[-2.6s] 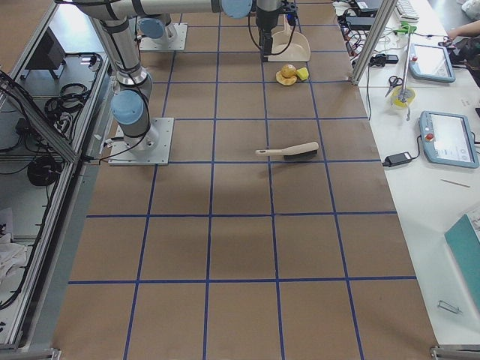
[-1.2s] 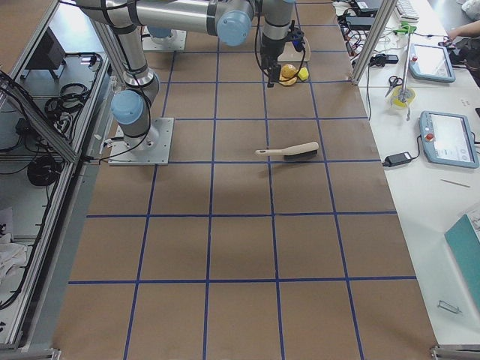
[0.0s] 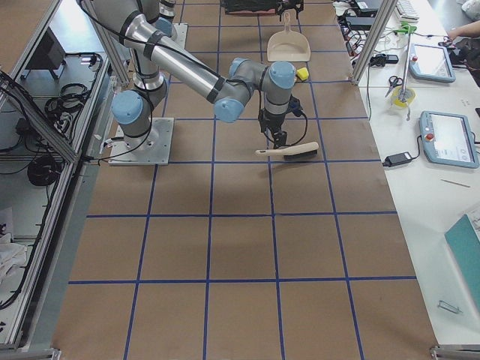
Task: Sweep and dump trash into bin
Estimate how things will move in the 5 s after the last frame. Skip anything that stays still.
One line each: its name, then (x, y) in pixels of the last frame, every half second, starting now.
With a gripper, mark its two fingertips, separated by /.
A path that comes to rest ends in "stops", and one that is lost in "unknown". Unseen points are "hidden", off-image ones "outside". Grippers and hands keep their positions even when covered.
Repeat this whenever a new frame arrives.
beige hand brush with black bristles: (294, 151) (294, 151) (294, 151) (294, 151) (294, 151) (296, 144) (300, 132) (299, 114) (295, 95) (292, 89) (289, 83)
robot's right gripper: (264, 132)/(275, 148) (266, 140)/(278, 155) (262, 145)/(274, 160) (262, 147)/(272, 160) (262, 150)/(270, 160) (265, 153)/(268, 158) (270, 146)/(273, 151) (274, 112)/(275, 117) (267, 91)/(267, 95) (262, 80)/(262, 84) (261, 77)/(261, 80)

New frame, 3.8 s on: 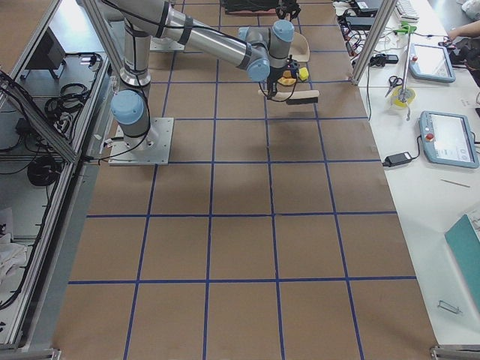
beige hand brush with black bristles: (296, 97) (293, 91) (290, 85) (287, 79) (284, 69) (282, 59) (281, 51) (285, 49) (290, 54) (295, 76) (299, 97)
beige dustpan: (288, 47) (288, 47) (288, 47) (288, 47) (288, 47) (288, 47) (288, 46) (289, 46) (287, 39) (279, 19) (271, 2)
round orange-brown bun: (289, 71) (289, 71) (289, 70) (289, 69) (288, 60) (287, 51) (287, 43) (288, 42) (289, 40) hidden hidden
yellow sponge piece: (302, 74) (302, 73) (302, 73) (302, 73) (301, 65) (299, 58) (298, 52) hidden hidden hidden hidden
robot's left gripper: (290, 26)/(285, 26) (290, 26)/(284, 26) (290, 26)/(285, 26) (290, 27)/(285, 27) (290, 27)/(285, 27) (290, 27)/(285, 27) (290, 27)/(285, 27) (291, 27)/(285, 27) (291, 24)/(286, 24) (286, 3)/(281, 4) outside
robot's right gripper: (269, 96)/(269, 100) (263, 83)/(263, 87) (261, 77)/(261, 81) (261, 74)/(261, 78) (262, 65)/(262, 68) (258, 53)/(258, 57) (254, 41)/(253, 44) (258, 39)/(257, 43) (264, 46)/(263, 49) (271, 61)/(271, 65) (268, 97)/(268, 102)

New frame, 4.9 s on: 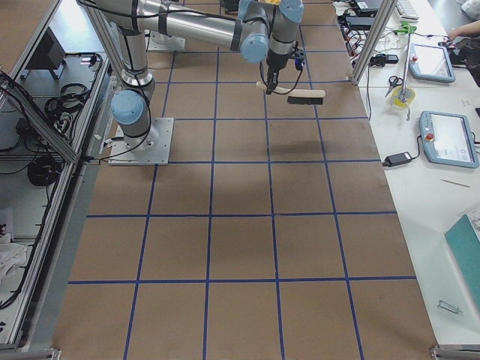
beige hand brush with black bristles: (299, 94) (301, 114) (303, 134) (303, 149) (298, 150) (296, 150) (294, 151) stops
beige dustpan: (271, 2) hidden hidden hidden hidden hidden hidden (291, 25) (289, 35) (287, 47) (286, 47)
robot's left gripper: outside outside outside outside outside outside outside (291, 1)/(285, 1) (291, 21)/(285, 21) (289, 27)/(283, 27) (290, 27)/(282, 27)
robot's right gripper: (268, 92)/(268, 96) (269, 124)/(269, 129) (274, 140)/(274, 145) (274, 143)/(274, 148) (269, 144)/(269, 149) (268, 145)/(268, 150) (269, 142)/(269, 152) (274, 122)/(274, 140) (271, 88)/(273, 104) (267, 68)/(271, 83) (260, 58)/(267, 72)

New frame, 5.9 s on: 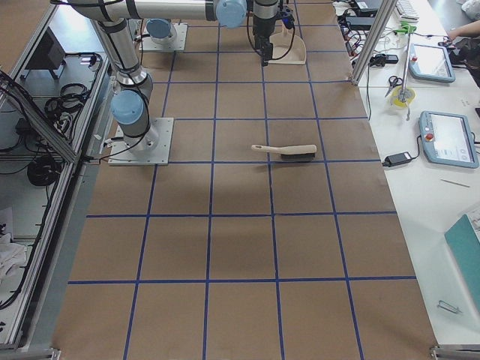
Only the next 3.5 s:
robot's left gripper: (287, 6)/(271, 7) outside outside outside outside stops

